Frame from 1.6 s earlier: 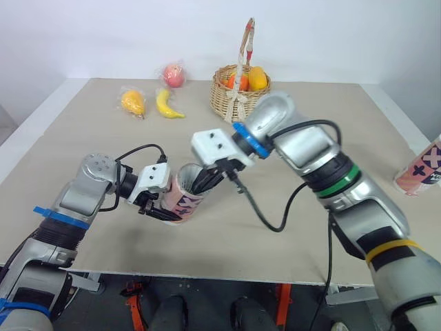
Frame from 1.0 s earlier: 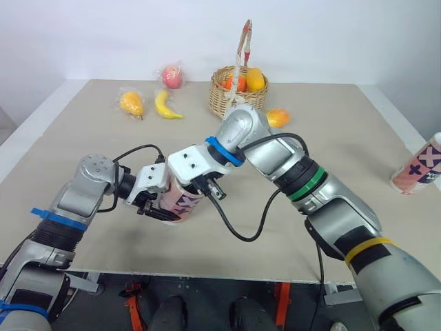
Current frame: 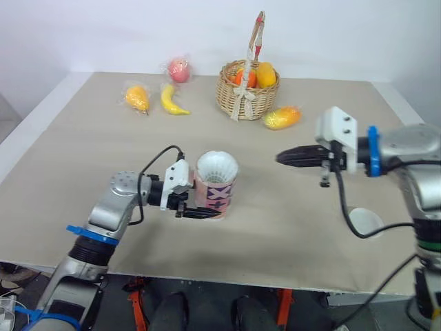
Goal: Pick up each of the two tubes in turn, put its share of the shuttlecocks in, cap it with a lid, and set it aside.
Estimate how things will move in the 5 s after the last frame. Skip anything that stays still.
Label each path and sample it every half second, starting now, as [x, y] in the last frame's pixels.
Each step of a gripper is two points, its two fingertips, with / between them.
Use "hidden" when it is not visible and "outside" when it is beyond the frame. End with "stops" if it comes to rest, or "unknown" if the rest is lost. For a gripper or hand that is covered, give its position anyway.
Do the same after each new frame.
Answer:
pink patterned shuttlecock tube: [215, 188] [222, 193] [230, 198] [236, 203] stops
translucent white round lid: [365, 223] [363, 220] [360, 218] [351, 210] [315, 183] [274, 174] [245, 177] [242, 179] [238, 181] [238, 183] [241, 186]
white shuttlecock: [217, 170] [225, 176] [232, 182] [238, 187] [238, 189] [238, 189] [238, 188] hidden hidden hidden hidden
left gripper: [222, 213]/[214, 185] [229, 219]/[222, 191] [236, 224]/[230, 196] [242, 229]/[236, 200] stops
right gripper: [276, 161]/[276, 157] [304, 180]/[305, 173] [331, 199]/[335, 189] [346, 207]/[351, 196] [308, 172]/[311, 165] [263, 162]/[263, 157] [231, 167]/[229, 162] [227, 171]/[224, 166] [222, 174]/[219, 170] [222, 177]/[219, 173] [227, 178]/[224, 174]

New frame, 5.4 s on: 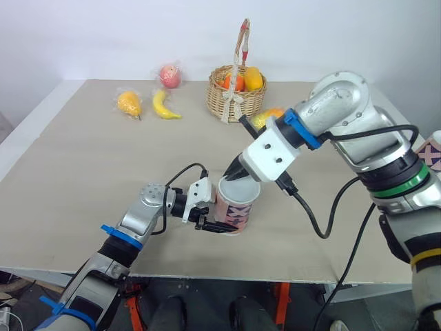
pink patterned shuttlecock tube: [234, 203] [232, 201] [229, 200] [228, 199] [229, 198] [228, 195] [224, 194] [223, 194] [226, 192] [270, 169] [341, 141]
translucent white round lid: [239, 188] [235, 184] [233, 183] [231, 182] [232, 181] [231, 177] [227, 176] [226, 176] [228, 173] [277, 148] [356, 118]
left gripper: [239, 229]/[235, 201] [236, 227]/[232, 199] [235, 225]/[230, 198] [233, 224]/[228, 196] [236, 224]/[229, 195] [230, 224]/[224, 195] [201, 227]/[200, 197] [184, 215]/[177, 185] [180, 204]/[168, 173] [215, 174]/[200, 144] [255, 141]/[237, 115]
right gripper: [226, 180]/[223, 176] [234, 170]/[221, 141] [230, 184]/[225, 173] [224, 185]/[220, 181] [238, 179]/[237, 170] [267, 203]/[273, 174] [253, 229]/[259, 198] [229, 224]/[238, 195] [216, 216]/[227, 190] [255, 187]/[271, 168] [314, 160]/[338, 148]

